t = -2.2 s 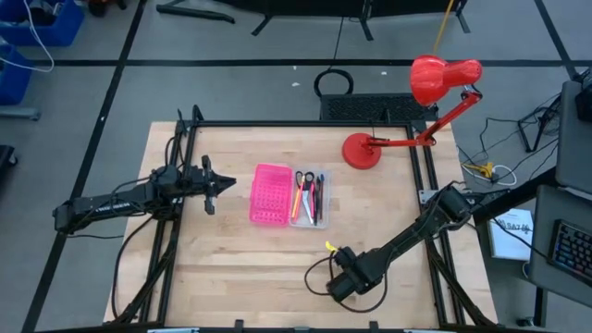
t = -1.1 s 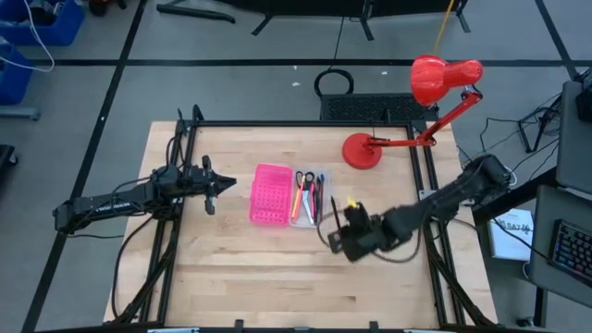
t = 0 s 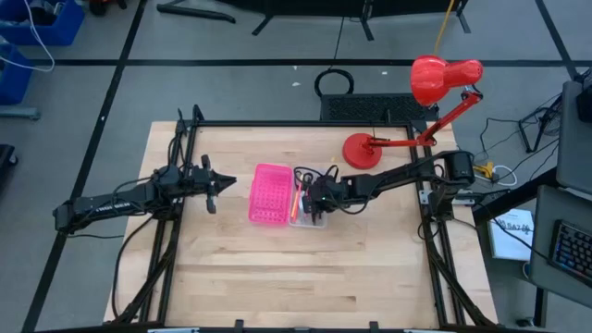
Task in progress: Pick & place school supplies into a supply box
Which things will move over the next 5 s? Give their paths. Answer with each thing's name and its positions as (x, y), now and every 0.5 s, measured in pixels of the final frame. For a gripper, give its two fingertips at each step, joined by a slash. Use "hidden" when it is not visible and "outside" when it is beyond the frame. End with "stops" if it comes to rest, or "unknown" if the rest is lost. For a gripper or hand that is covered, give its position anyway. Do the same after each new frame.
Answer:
robot's left gripper: (236, 178)/(237, 181) (236, 179)/(237, 181) (235, 173)/(235, 176) (233, 171)/(234, 171) (237, 181)/(237, 181) (236, 190)/(236, 190) (235, 199)/(235, 199) (231, 191)/(231, 191) stops
robot's right gripper: (310, 207)/(312, 207) (308, 204)/(313, 203) (337, 164)/(338, 164) (351, 180)/(351, 180) (364, 184)/(364, 184) (369, 189)/(369, 189) (370, 192)/(370, 192) (372, 196)/(372, 196) (373, 196)/(373, 196) (371, 194)/(371, 194) (371, 191)/(371, 191)

